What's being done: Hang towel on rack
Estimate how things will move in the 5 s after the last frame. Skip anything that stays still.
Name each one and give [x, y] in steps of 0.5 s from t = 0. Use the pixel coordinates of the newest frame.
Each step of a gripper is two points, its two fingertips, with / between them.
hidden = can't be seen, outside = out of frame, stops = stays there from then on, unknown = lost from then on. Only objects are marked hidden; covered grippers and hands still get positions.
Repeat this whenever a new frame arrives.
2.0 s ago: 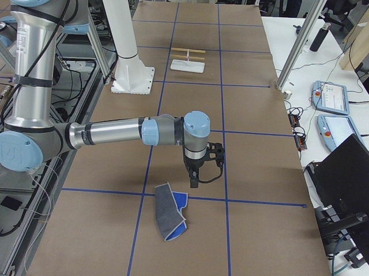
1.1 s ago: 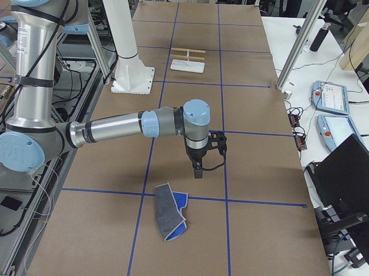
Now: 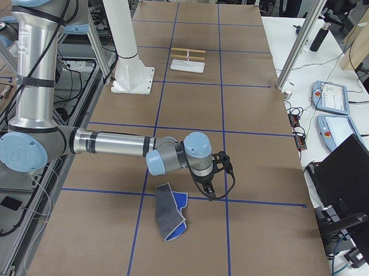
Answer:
grey and blue towel: [171, 212] [171, 212] [171, 212] [171, 212] [171, 212] [171, 214] [194, 191] [218, 166] [240, 141] [237, 109] [233, 88]
robot's left gripper: outside/[206, 2] outside/[207, 2] outside/[207, 2] outside/[207, 2] outside/[207, 1] outside/[209, 1] outside/[209, 1] outside/[209, 1] outside outside/[218, 1] [221, 12]/[224, 12]
robot's right gripper: [203, 179]/[211, 197] [184, 193]/[191, 212] [177, 200]/[180, 219] [180, 203]/[184, 220] [179, 208]/[182, 220] [180, 214]/[180, 215] [192, 198]/[192, 199] [223, 171]/[224, 172] [244, 127]/[245, 128] [239, 96]/[240, 96] [231, 70]/[232, 70]

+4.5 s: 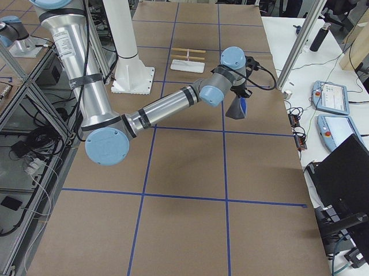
grey and blue towel: [237, 109] [232, 88] [228, 67] [223, 54] [218, 49] [214, 46] [214, 46] [214, 46] [214, 46] hidden hidden
robot's left gripper: outside/[218, 2] [221, 12]/[224, 12] [220, 29]/[227, 28] [219, 39]/[229, 36] [220, 40]/[231, 36] [217, 42]/[228, 38] [216, 43]/[227, 40] [220, 44]/[223, 43] [221, 43]/[222, 43] stops
robot's right gripper: [239, 95]/[240, 95] [231, 70]/[232, 70] [227, 54]/[228, 54] [223, 42]/[224, 43] [215, 38]/[216, 38] [213, 36]/[214, 37] [214, 37]/[214, 37] [213, 37]/[214, 38] [214, 37]/[214, 38] [213, 37]/[214, 37] [210, 36]/[216, 43]

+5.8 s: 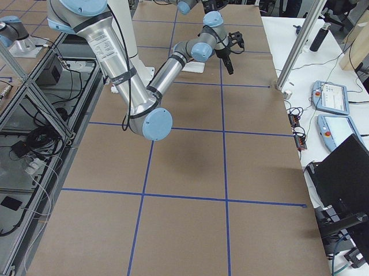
robot's left gripper: [214, 38]/[214, 38] [197, 51]/[197, 51] [193, 52]/[193, 52] [196, 48]/[196, 48] [199, 49]/[199, 48] [200, 52]/[201, 51] [201, 48]/[205, 46] [210, 33]/[212, 35] [214, 13]/[212, 19] [209, 3]/[207, 7] [203, 4]/[201, 8]
robot's right gripper: [226, 62]/[231, 74] [247, 92]/[255, 103] [256, 110]/[264, 123] [258, 120]/[266, 134] [257, 127]/[266, 141] [257, 129]/[266, 143] [256, 130]/[265, 145] [244, 153]/[251, 170] [227, 175]/[233, 194] [223, 180]/[229, 199] [223, 180]/[229, 199]

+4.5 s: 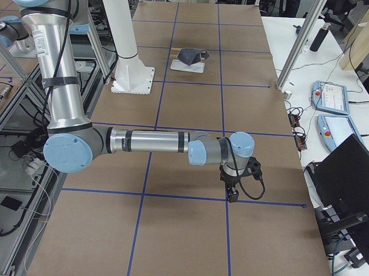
robot's left gripper: [209, 3]/[207, 7] [203, 4]/[201, 8] stops

